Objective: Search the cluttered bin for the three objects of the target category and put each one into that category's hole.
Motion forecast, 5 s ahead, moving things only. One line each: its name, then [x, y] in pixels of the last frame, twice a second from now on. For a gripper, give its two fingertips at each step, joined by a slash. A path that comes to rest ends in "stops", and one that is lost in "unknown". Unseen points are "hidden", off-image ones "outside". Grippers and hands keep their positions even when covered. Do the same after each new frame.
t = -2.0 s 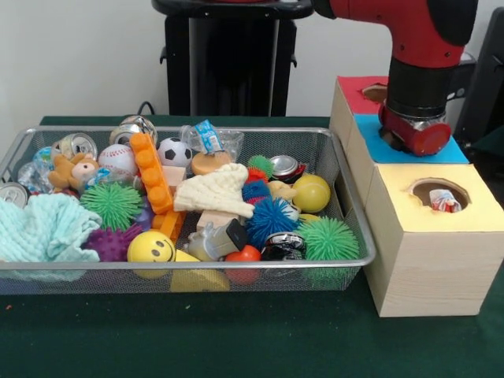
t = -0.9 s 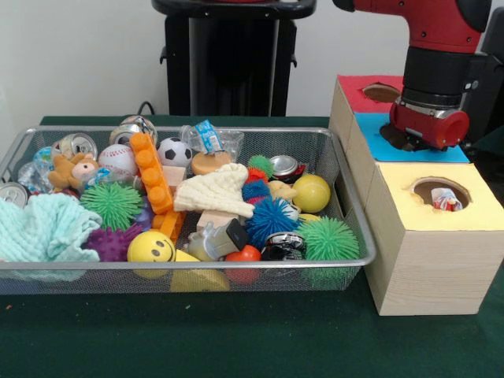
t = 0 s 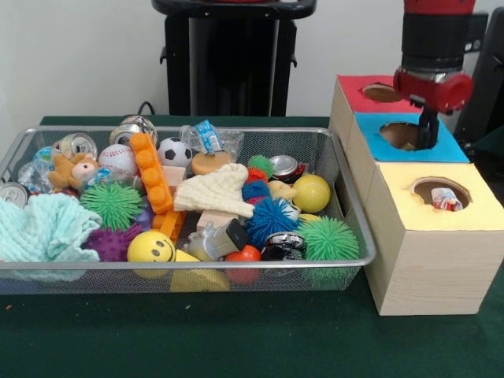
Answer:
gripper: [422, 146]/[422, 146] [468, 79]/[468, 79] [484, 62]/[484, 62] [412, 60]/[412, 60] [336, 71]/[336, 71] [344, 95]/[344, 95] [363, 72]/[363, 72] [298, 89]/[298, 89] [266, 104]/[266, 104] [350, 112]/[350, 112] [374, 120]/[374, 120]

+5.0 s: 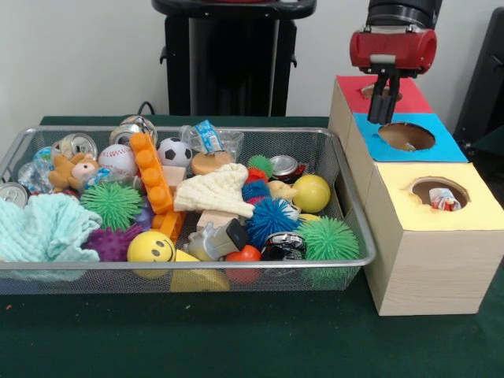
wooden sorting box with red, blue and yellow tops: [417, 195] [417, 195] [417, 195] [417, 195] [415, 195] [417, 195] [415, 195] [416, 196] [418, 196] [421, 196] [432, 194]
gripper: [374, 120]/[374, 120] [384, 135]/[384, 135] [392, 147]/[392, 147] [394, 151]/[394, 151] [404, 156]/[378, 151] [405, 158]/[379, 153] [396, 176]/[375, 169] [402, 180]/[388, 170] [410, 178]/[398, 169] [417, 176]/[406, 168] [444, 180]/[444, 180]

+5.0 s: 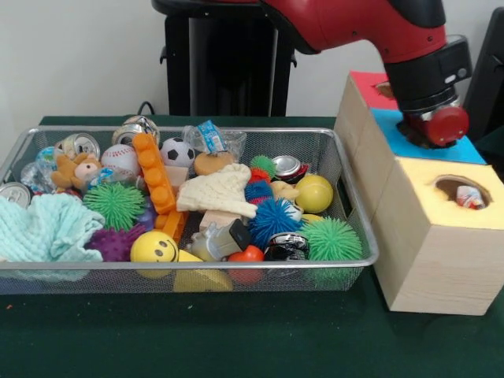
wooden sorting box with red, blue and yellow tops: [432, 194] [438, 191] [441, 189] [447, 185] [443, 190] [438, 193] stops
gripper: [444, 180]/[444, 180] [452, 178]/[452, 178] [456, 178]/[456, 178] [459, 175]/[459, 175] [474, 126]/[474, 126] [485, 76]/[485, 76] [460, 73]/[460, 73] [388, 87]/[388, 87] [357, 107]/[357, 107] [325, 80]/[325, 80] outside

